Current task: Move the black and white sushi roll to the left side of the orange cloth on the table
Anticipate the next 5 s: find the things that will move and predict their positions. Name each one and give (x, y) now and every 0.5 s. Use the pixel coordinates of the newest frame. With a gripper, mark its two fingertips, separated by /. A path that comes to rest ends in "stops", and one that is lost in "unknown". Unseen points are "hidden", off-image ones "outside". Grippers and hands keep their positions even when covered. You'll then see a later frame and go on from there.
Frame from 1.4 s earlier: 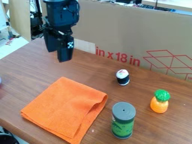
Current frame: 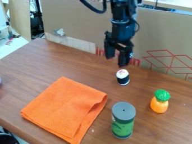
black and white sushi roll: (123, 77) (123, 77) (123, 77) (108, 74) (83, 69) (58, 64) (32, 69) (22, 85) (21, 88) stops
black robot gripper: (110, 58)/(123, 66) (112, 64)/(124, 73) (114, 69)/(125, 79) (100, 70)/(110, 79) (75, 67)/(84, 75) (50, 63)/(59, 70) (24, 69)/(32, 76) (14, 83)/(23, 90) (12, 90)/(25, 94) (13, 78)/(30, 81) (24, 58)/(42, 65)

